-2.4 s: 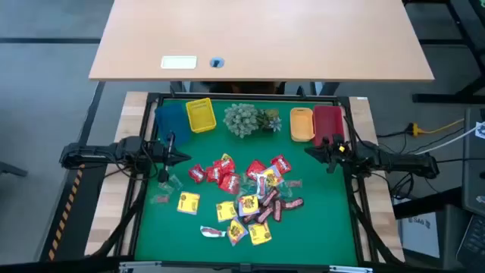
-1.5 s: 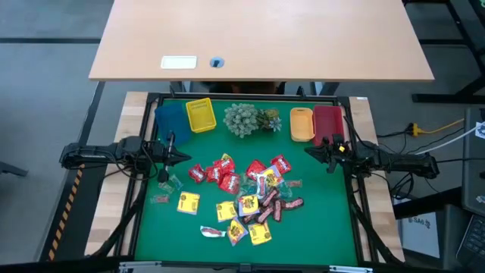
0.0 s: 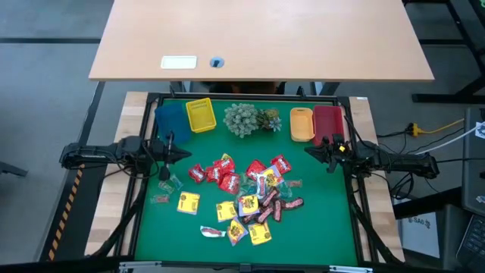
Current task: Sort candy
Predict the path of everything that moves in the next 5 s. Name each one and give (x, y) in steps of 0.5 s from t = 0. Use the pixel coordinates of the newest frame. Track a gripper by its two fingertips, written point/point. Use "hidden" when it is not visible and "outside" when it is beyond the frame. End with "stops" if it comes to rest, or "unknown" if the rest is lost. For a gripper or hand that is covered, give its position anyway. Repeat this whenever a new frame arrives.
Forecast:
robot's left gripper: (191, 154)/(191, 154) (191, 143)/(191, 147) (192, 141)/(193, 148) (199, 149)/(199, 157) (210, 161)/(209, 170) (210, 169)/(210, 177) (207, 171)/(206, 179) (205, 172)/(205, 180) (205, 174)/(205, 179) (205, 176)/(205, 176) (207, 172)/(207, 172)

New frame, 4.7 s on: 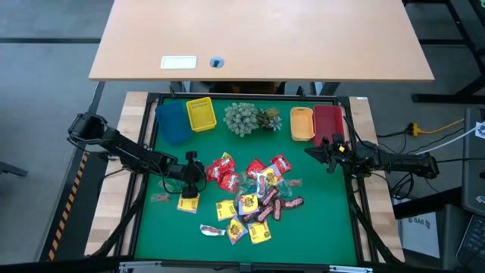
small red candy packet: hidden hidden (201, 136) (199, 117) hidden (204, 119) stops
robot's left gripper: (205, 176)/(205, 176) (208, 167)/(208, 167) (213, 135)/(213, 135) (207, 115)/(207, 115) (205, 111)/(207, 113) (210, 117)/(215, 122) (223, 165)/(222, 172) (213, 173)/(213, 181) stops

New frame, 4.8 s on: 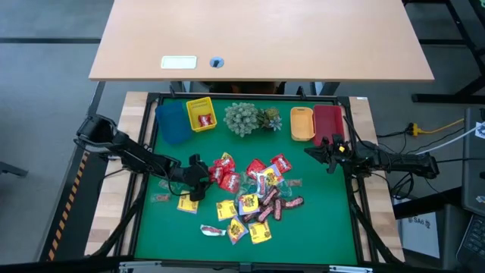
red candy packet: (215, 174) (216, 175) (217, 175) (217, 155) (207, 123) (204, 114) stops
robot's left gripper: (212, 176)/(212, 183) (212, 179)/(212, 180) (215, 180)/(215, 180) (218, 159)/(218, 159) (209, 126)/(209, 126) (203, 117)/(203, 117) (200, 113)/(205, 117) (216, 136)/(219, 141) (219, 153)/(221, 160) (216, 176)/(215, 183) (200, 196)/(199, 203)

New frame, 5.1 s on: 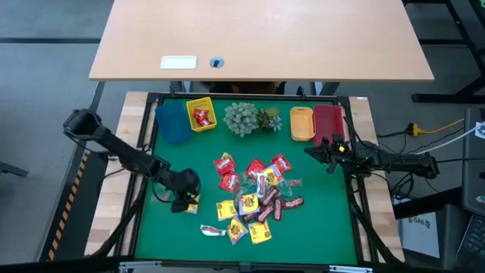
yellow candy packet: (188, 202) (189, 202) (192, 204) (198, 203) (214, 189) (233, 164) (255, 156) (272, 150) (271, 150) (271, 150) (274, 144)
robot's left gripper: (198, 197)/(197, 204) (195, 194)/(195, 202) (197, 197)/(196, 202) (203, 201)/(203, 201) (220, 183)/(220, 183) (241, 155)/(241, 155) (272, 145)/(272, 145) (275, 144)/(275, 144) (274, 146)/(274, 146) (274, 147)/(274, 147) (274, 144)/(275, 152)
robot's right gripper: (304, 150)/(304, 150) (304, 150)/(304, 150) (304, 150)/(304, 150) (304, 153)/(304, 152) (307, 153)/(305, 151) (310, 150)/(306, 148) (302, 150)/(298, 148) (283, 152)/(282, 149) (272, 156)/(272, 155) (272, 156)/(272, 156) (275, 148)/(275, 148)

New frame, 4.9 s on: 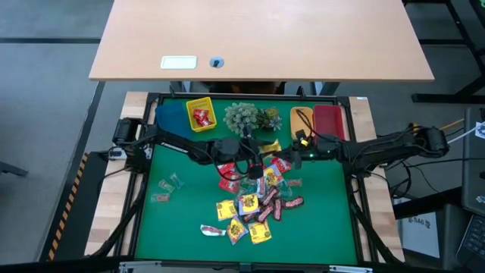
yellow candy packet: (271, 149) (286, 127) (303, 119) (302, 122) (301, 125) stops
robot's left gripper: (274, 145)/(275, 151) (274, 144)/(275, 152) (273, 145)/(275, 152) (272, 146)/(274, 154) (260, 144)/(263, 151) (232, 166)/(234, 173) (226, 171)/(229, 177) (226, 166)/(228, 173) stops
robot's right gripper: (273, 152)/(273, 152) (289, 131)/(289, 131) (301, 124)/(301, 124) stops

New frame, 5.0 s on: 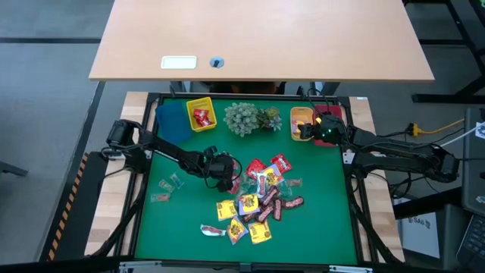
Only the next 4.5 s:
red candy packet: (229, 167) (229, 166) (223, 155) (206, 124) (200, 110) (201, 109) (203, 113) (205, 117) stops
robot's left gripper: (225, 166)/(227, 171) (226, 169)/(226, 169) (224, 155)/(224, 155) (217, 128)/(217, 128) (210, 116)/(211, 118) (210, 117)/(215, 122) (221, 141)/(224, 147) (223, 151)/(225, 158) stops

